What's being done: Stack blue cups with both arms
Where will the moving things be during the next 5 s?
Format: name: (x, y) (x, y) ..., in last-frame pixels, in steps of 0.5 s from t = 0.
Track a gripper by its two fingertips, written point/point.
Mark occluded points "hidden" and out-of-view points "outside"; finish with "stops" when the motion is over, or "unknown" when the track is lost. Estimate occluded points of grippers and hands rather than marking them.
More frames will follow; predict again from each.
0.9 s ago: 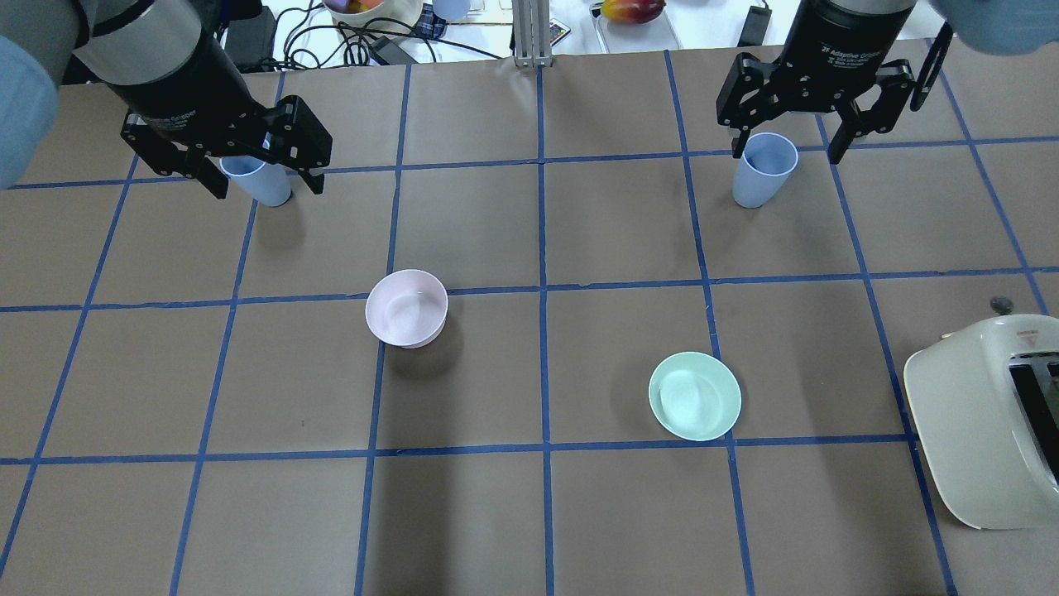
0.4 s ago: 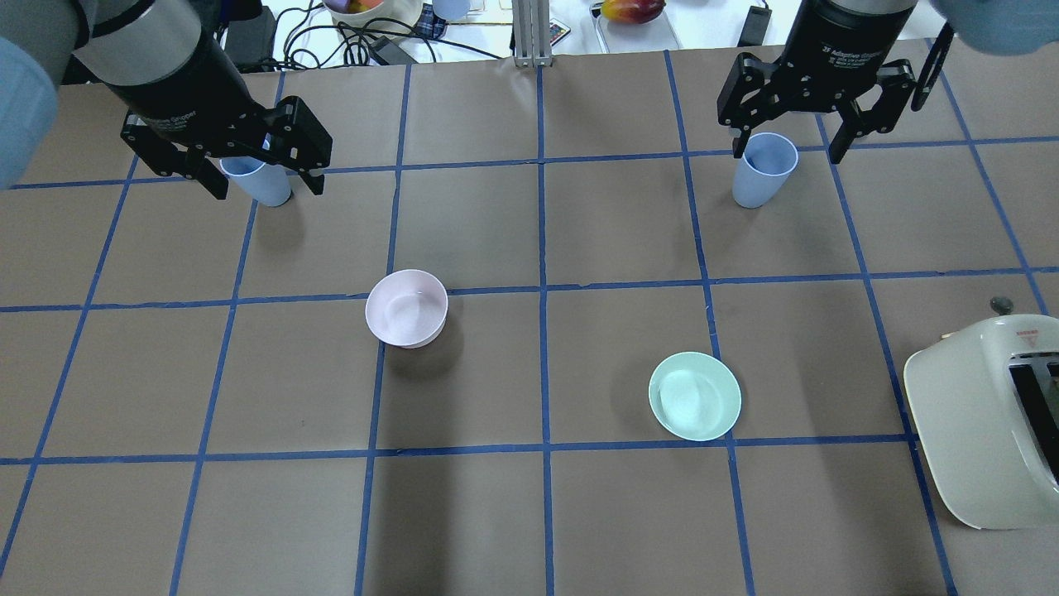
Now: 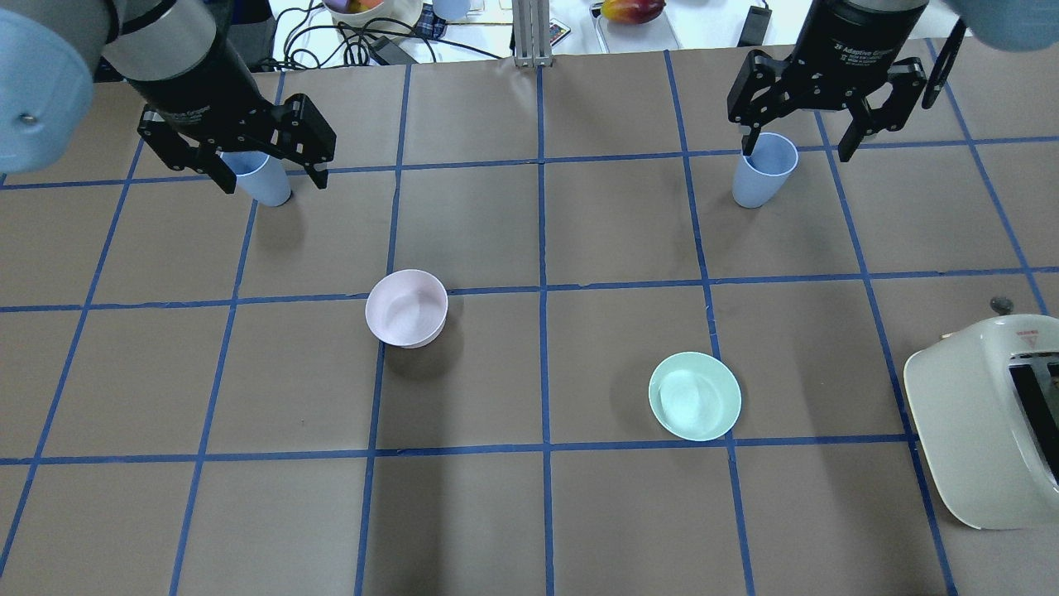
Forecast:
blue cup: (256, 171) (256, 171) (257, 171) (260, 175) (292, 182) (400, 198) (509, 214) (540, 222) stops
blue cup: (764, 169) (764, 169) (764, 169) (764, 169) (765, 169) (765, 168) (766, 167) (766, 157) (723, 154) (655, 162) (597, 172)
robot's left gripper: (238, 186)/(322, 181) (261, 145)/(328, 138) (244, 159)/(302, 152) (264, 170)/(294, 168) (285, 166)/(288, 166) (431, 151)/(435, 151) (559, 201)/(563, 201) (554, 226)/(569, 225) (480, 200)/(548, 199) (377, 229)/(462, 219) (268, 214)/(355, 210)
robot's right gripper: (748, 151)/(836, 157) (759, 147)/(845, 155) (769, 128)/(846, 135) (775, 129)/(842, 131) (765, 142)/(825, 144) (762, 160)/(813, 162) (785, 167)/(792, 167) (796, 152)/(799, 152) (764, 149)/(767, 149) (657, 169)/(661, 170) (591, 185)/(594, 185)

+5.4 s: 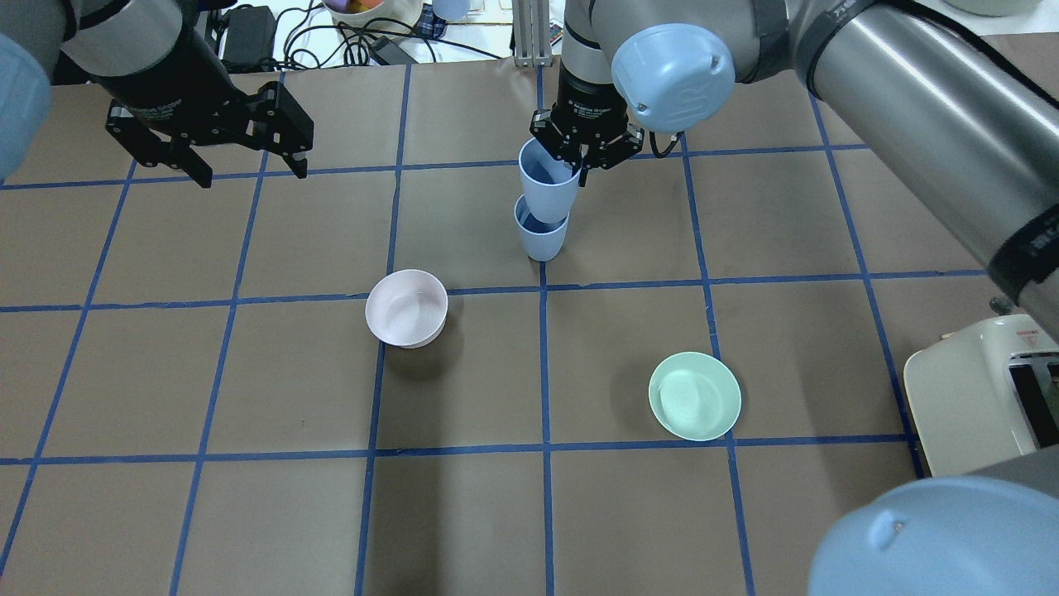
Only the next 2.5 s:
blue cup: (548, 180) (541, 187) (540, 196) stops
robot's right gripper: (578, 181)/(581, 181) (567, 185)/(570, 186) (566, 189)/(572, 190) (562, 172)/(606, 181) (623, 143)/(697, 146) (715, 155)/(797, 152)

